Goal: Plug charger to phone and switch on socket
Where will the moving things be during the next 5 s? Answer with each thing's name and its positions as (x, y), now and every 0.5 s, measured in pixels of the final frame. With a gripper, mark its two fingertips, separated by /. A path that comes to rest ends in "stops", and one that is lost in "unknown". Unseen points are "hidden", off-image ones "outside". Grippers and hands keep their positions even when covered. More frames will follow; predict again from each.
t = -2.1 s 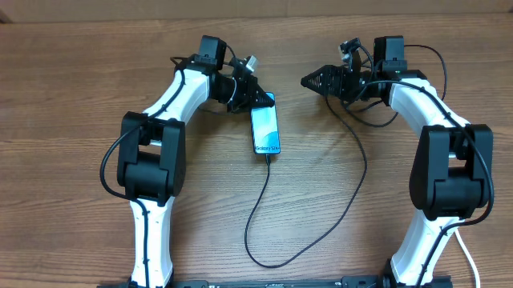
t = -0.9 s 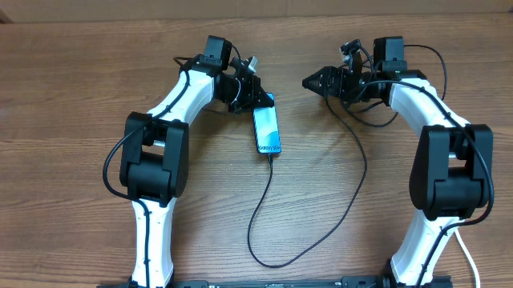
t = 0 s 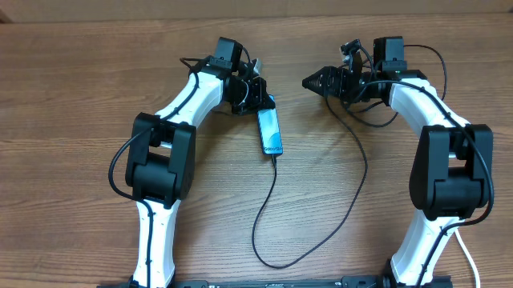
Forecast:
robot's left gripper: (272, 105)/(272, 105) (272, 105)/(272, 105) (274, 108)/(274, 107) (273, 109)/(273, 109) (268, 112)/(273, 109) (265, 111)/(282, 102) (260, 113)/(286, 98) (248, 117)/(275, 101) (248, 117)/(274, 96) (246, 116)/(271, 95) (195, 99)/(231, 85)

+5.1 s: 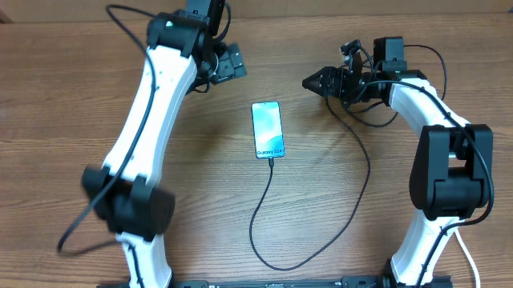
robot's right gripper: (305, 84)/(325, 89) (305, 84)/(325, 89) (320, 73)/(340, 84) (416, 40)/(437, 58) (465, 75)/(485, 99) (444, 97)/(465, 117) (437, 103)/(458, 122) (421, 103)/(441, 120) (423, 101)/(443, 117) (418, 100)/(439, 116) (417, 100)/(438, 116)

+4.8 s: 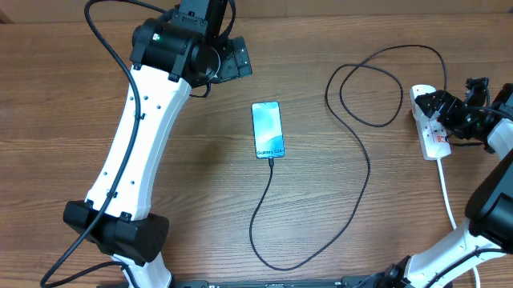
robot's right gripper: (417, 100)/(438, 115) (416, 101)/(438, 116) (417, 100)/(438, 116) (417, 100)/(438, 117) (417, 100)/(438, 117) (416, 100)/(435, 117) (424, 102)/(442, 123) (444, 104)/(469, 130) (447, 106)/(473, 132) stops

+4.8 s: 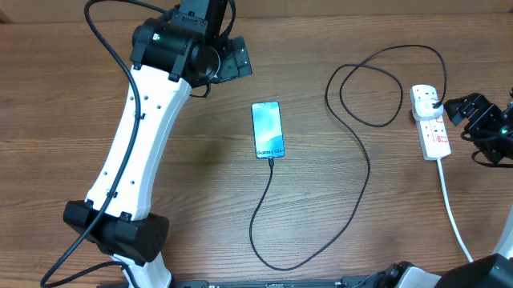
robot's left gripper: (196, 78)/(240, 64) (193, 78)/(237, 66) (194, 64)/(241, 53) (150, 95)/(192, 84) (131, 148)/(171, 145) (124, 169)/(165, 161) (129, 171)/(172, 168) stops
robot's right gripper: (447, 106)/(473, 132) (447, 106)/(473, 132) (447, 106)/(473, 132) (447, 106)/(473, 133) (447, 106)/(473, 133) (447, 106)/(473, 133) (447, 106)/(473, 133) (447, 106)/(473, 133) (447, 106)/(473, 133) (453, 103)/(481, 129) (416, 76)/(453, 88)

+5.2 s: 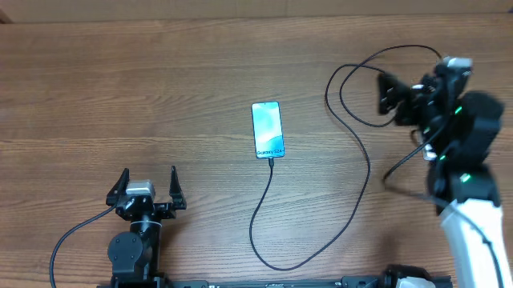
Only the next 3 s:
robot's right gripper: (382, 77)/(422, 78) (359, 129)/(400, 123) (358, 157)/(398, 153) (360, 164)/(400, 159) stops

